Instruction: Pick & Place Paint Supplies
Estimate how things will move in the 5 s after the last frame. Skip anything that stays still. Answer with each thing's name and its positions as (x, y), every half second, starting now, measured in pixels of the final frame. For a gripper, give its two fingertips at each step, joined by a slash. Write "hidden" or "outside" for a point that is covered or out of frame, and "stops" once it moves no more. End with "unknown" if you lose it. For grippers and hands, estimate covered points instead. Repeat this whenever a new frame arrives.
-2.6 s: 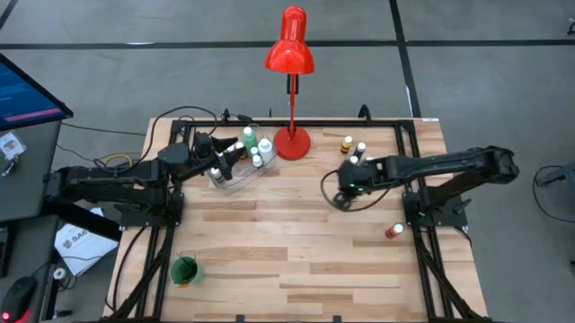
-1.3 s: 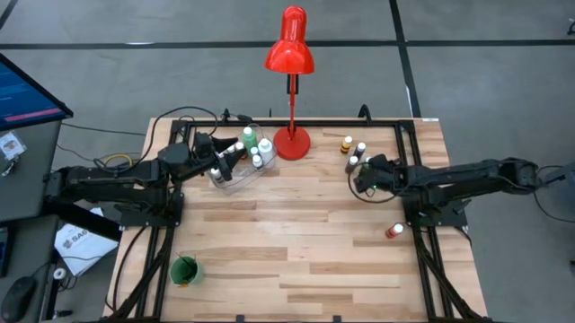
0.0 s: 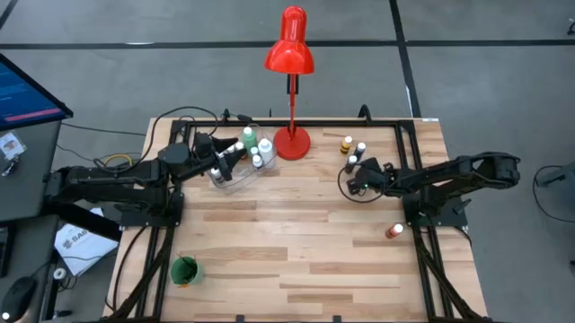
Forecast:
dark green paint bottle: (365, 168) (359, 185) (326, 192) (296, 194) (277, 198) (259, 202) (257, 201) (255, 201) (256, 195) (258, 187) (263, 180)
robot's left gripper: (239, 139)/(246, 149) (239, 139)/(246, 149) (239, 139)/(246, 149) (239, 139)/(246, 149) (239, 140)/(247, 149) (240, 143)/(247, 153) (241, 149)/(248, 160) (239, 148)/(246, 158) (239, 148)/(246, 158) (245, 164)/(246, 176) (247, 166)/(247, 180)
robot's right gripper: (358, 174)/(362, 173) (358, 194)/(361, 192) (324, 196)/(326, 192) (279, 203)/(281, 197) (271, 210)/(273, 203) (277, 213)/(279, 198) (262, 201)/(264, 186) (262, 213)/(265, 199) (265, 208)/(267, 202) (268, 189)/(269, 182) (273, 189)/(273, 182)

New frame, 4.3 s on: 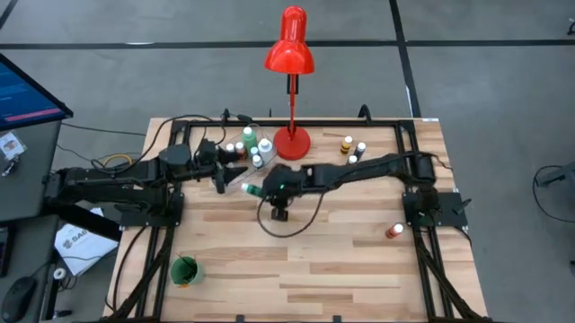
dark green paint bottle: (255, 191) (262, 181) (262, 183) (261, 183) (261, 182) (261, 181) (261, 170) (241, 154) hidden hidden hidden
robot's left gripper: (244, 155)/(248, 167) (243, 163)/(244, 177) (253, 173)/(252, 187) (254, 175)/(253, 187) (256, 180)/(255, 187) (256, 180)/(255, 186) (255, 169)/(256, 174) (234, 152)/(238, 156) (231, 158)/(236, 162) (238, 161)/(242, 166) (229, 162)/(234, 166)
robot's right gripper: (266, 200)/(267, 193) (274, 185)/(274, 177) (273, 192)/(273, 184) (272, 192)/(272, 184) (272, 192)/(272, 184) (273, 194)/(273, 181) (292, 187)/(293, 170) (316, 189)/(318, 172) stops

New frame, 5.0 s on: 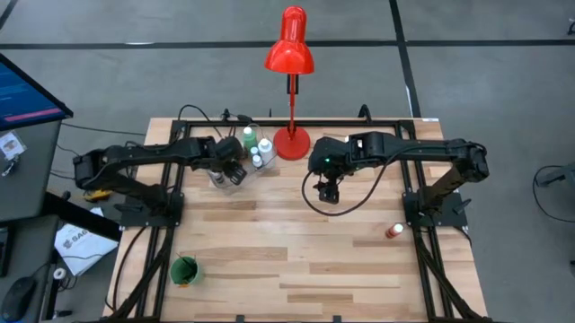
dark brown paint bottle: (350, 165) (350, 165) (350, 165) (350, 165) (350, 165) (350, 165) (350, 165) (340, 170) (327, 176) (314, 183) (305, 187)
robot's left gripper: (229, 162)/(234, 166) (221, 165)/(226, 169) (220, 166)/(225, 170) (220, 166)/(225, 170) (219, 164)/(227, 171) (227, 150)/(236, 157) (224, 134)/(232, 140) (224, 132)/(232, 138) (224, 132)/(232, 138) (260, 146)/(262, 155) (289, 164)/(287, 177)
robot's right gripper: (314, 187)/(316, 170) (311, 186)/(314, 170) (311, 186)/(314, 170) (310, 186)/(312, 169) (310, 186)/(313, 169) (340, 160)/(350, 148) (351, 176)/(362, 168) (342, 172)/(353, 165) (342, 175)/(345, 173) (312, 188)/(313, 185) (302, 195)/(303, 191)

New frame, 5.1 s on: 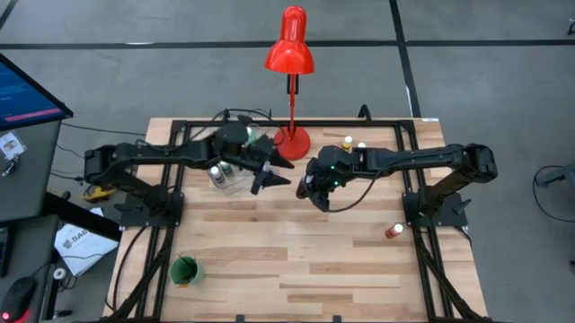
dark brown paint bottle: (304, 188) (304, 188) (304, 191) (304, 192) (303, 190) (303, 191) (302, 190) (299, 186) (266, 168) (232, 152) (231, 160)
robot's left gripper: (293, 167)/(290, 181) (305, 173)/(302, 187) (307, 170)/(305, 183) (307, 172)/(305, 184) (308, 171)/(306, 183) (314, 176)/(312, 188) (313, 182)/(312, 188) (310, 180)/(309, 184) (272, 143)/(274, 148) (239, 140)/(242, 144) (234, 149)/(238, 152)
robot's right gripper: (302, 194)/(303, 190) (302, 194)/(303, 190) (303, 197)/(304, 192) (301, 197)/(302, 193) (300, 195)/(300, 191) (302, 197)/(303, 192) (303, 199)/(303, 195) (302, 202)/(304, 190) (317, 196)/(319, 184) stops

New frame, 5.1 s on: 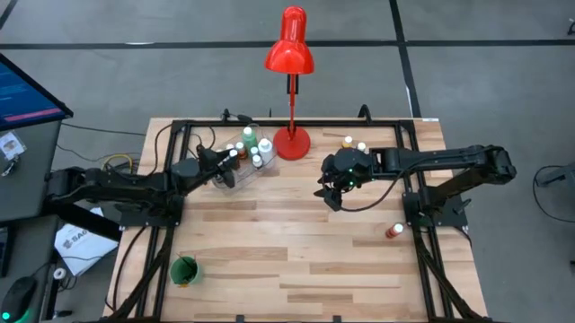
dark brown paint bottle: (231, 161) (236, 161) (234, 159) (232, 156) (233, 157) (234, 158) (235, 159) (241, 165) (244, 168) stops
robot's left gripper: (235, 151)/(238, 154) (238, 152)/(242, 155) (236, 149)/(241, 153) (236, 148)/(241, 152) (236, 141)/(243, 148) (231, 133)/(239, 142) (232, 127)/(239, 137) (232, 119)/(238, 130) (229, 113)/(234, 124) (253, 147)/(256, 162) (250, 163)/(253, 176)
robot's right gripper: (314, 194)/(318, 183) (314, 194)/(318, 183) (314, 194)/(318, 183) (314, 194)/(318, 183) (323, 182)/(331, 175) (342, 190)/(352, 183) (356, 194)/(366, 187) (373, 185)/(384, 181) (373, 182)/(385, 178) (365, 181)/(376, 177) (364, 184)/(374, 179)

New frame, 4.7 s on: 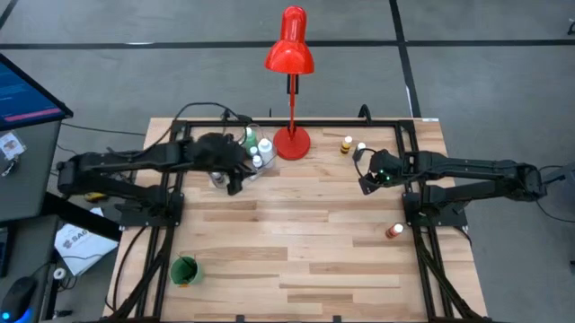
robot's left gripper: (254, 158)/(256, 172) (244, 162)/(248, 175) (245, 160)/(246, 173) (245, 161)/(245, 174) (246, 165)/(245, 177) (247, 165)/(246, 177) (248, 165)/(247, 178) (248, 165)/(246, 177) (247, 161)/(244, 173) (247, 166)/(243, 178) (246, 168)/(243, 176)
robot's right gripper: (364, 181)/(375, 177) (363, 185)/(374, 180) (363, 185)/(374, 180) (363, 184)/(373, 180) (361, 183)/(370, 179) (360, 184)/(370, 180) (360, 184)/(370, 180) (360, 184)/(370, 180) (360, 184)/(370, 180) (359, 186)/(369, 181) (353, 186)/(363, 180)

